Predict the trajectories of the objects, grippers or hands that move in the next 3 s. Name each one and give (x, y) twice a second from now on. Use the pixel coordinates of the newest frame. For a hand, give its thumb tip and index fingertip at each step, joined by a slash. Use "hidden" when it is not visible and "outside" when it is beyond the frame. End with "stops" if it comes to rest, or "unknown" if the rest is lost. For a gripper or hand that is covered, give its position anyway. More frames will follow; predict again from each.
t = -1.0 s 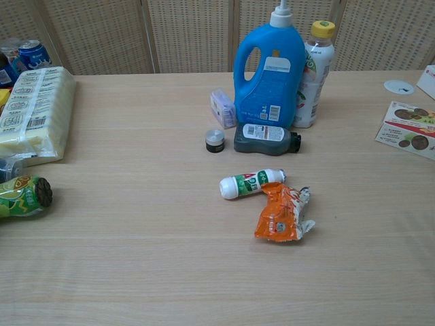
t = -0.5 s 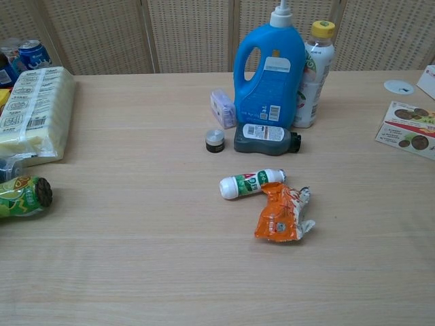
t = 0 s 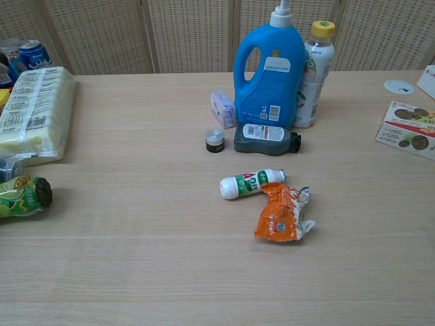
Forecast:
small white bottle with green label: (252, 183) (252, 183) (252, 183) (252, 183) (252, 183) (246, 174) (238, 159)
five-fingered robot hand: outside (112, 165)/(143, 101) (193, 185)/(216, 127) (231, 199)/(254, 143) (246, 202)/(263, 160) (242, 187)/(254, 159) (235, 173)/(245, 145)

